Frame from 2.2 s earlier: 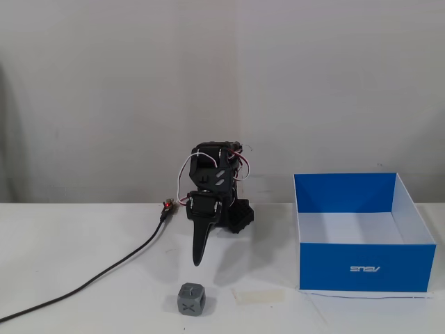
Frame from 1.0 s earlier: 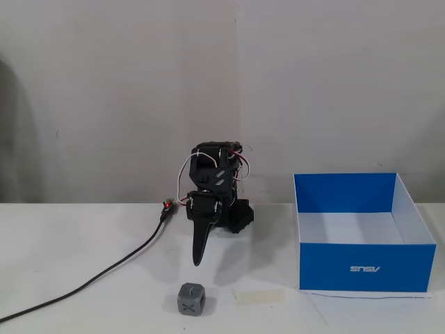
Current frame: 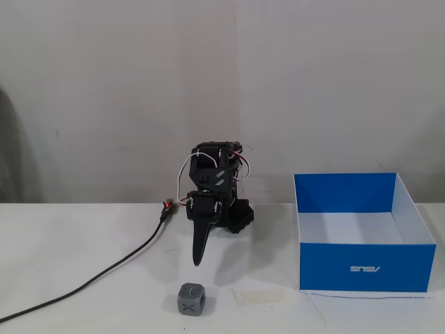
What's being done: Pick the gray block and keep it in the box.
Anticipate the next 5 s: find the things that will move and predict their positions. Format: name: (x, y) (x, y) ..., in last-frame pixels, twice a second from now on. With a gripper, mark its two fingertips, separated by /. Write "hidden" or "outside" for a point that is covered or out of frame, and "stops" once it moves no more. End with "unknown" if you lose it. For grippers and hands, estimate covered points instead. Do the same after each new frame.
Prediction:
gray block: (191, 299) (191, 299) (191, 299) (191, 299) (191, 299) (191, 299) (191, 299) (192, 299) (192, 298) (197, 292) (234, 266)
gripper: (200, 268)/(200, 268) (206, 265)/(206, 265) (206, 258)/(206, 258) (203, 262)/(200, 265) (203, 273)/(196, 281) (203, 285)/(195, 297) (200, 288)/(190, 303) (200, 292)/(189, 308) (200, 297)/(193, 309) (203, 298)/(197, 308) (223, 272)/(220, 279)

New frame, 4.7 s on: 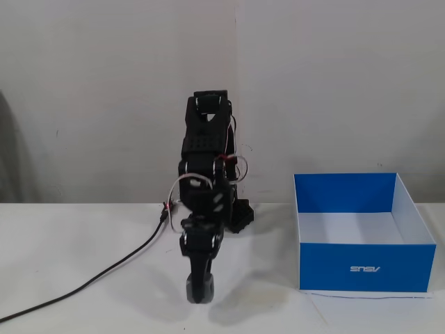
gray block: (200, 288) (256, 251) (313, 214) (348, 221) (369, 236) (380, 226) stops
gripper: (207, 293)/(201, 302) (242, 254)/(243, 259) (316, 221)/(328, 223) (343, 193)/(359, 193) (341, 187)/(369, 186) (307, 216)/(310, 216) (227, 248)/(228, 249) (197, 263)/(197, 263) (195, 261)/(195, 261) (202, 263)/(202, 263) (204, 265)/(204, 265)

